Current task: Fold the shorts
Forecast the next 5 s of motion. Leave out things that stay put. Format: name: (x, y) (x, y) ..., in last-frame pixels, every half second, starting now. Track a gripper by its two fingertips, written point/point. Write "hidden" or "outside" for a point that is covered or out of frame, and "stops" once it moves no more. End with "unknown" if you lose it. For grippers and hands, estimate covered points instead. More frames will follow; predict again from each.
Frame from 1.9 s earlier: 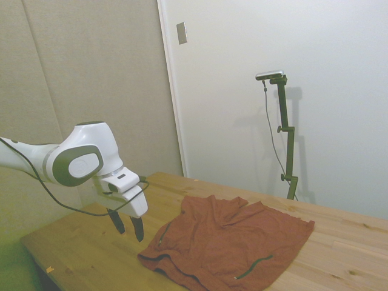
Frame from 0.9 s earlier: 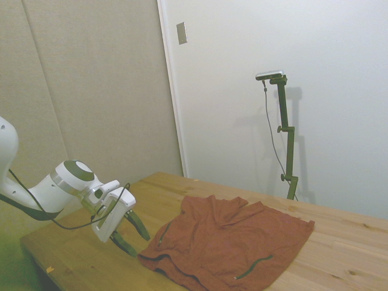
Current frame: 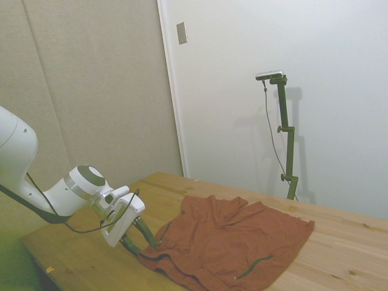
rust-red shorts: (227, 242) (227, 242) (227, 242) (227, 241) (226, 241) (229, 242) (232, 242) (234, 243) stops
gripper: (155, 244)/(144, 257) (153, 249)/(147, 256) (150, 250)/(148, 251) (154, 234)/(154, 234) (158, 213)/(158, 213) (179, 211)/(179, 211) (181, 224)/(181, 224) (198, 271)/(198, 271) (215, 288)/(209, 280) (220, 283)/(206, 267) (185, 222)/(169, 225)

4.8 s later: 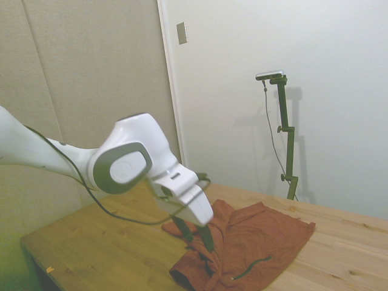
gripper: (202, 237)/(185, 232) (175, 207)/(162, 219) (165, 205)/(155, 221) (168, 210)/(156, 224) (170, 212)/(158, 226) (183, 215)/(170, 229) (190, 215)/(178, 228) (187, 221)/(180, 228) (185, 226)/(182, 229) (184, 223)/(184, 223) (214, 200)/(214, 200)

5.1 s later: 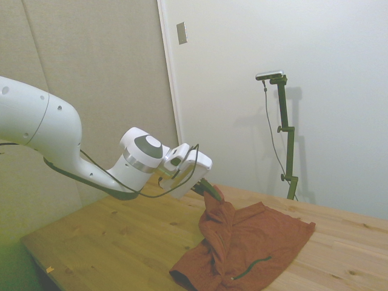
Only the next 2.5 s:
gripper: (220, 198)/(220, 198) (241, 192)/(241, 192) (269, 208)/(269, 208) (294, 222)/(288, 221) (295, 227)/(276, 221) (206, 241)/(186, 230)

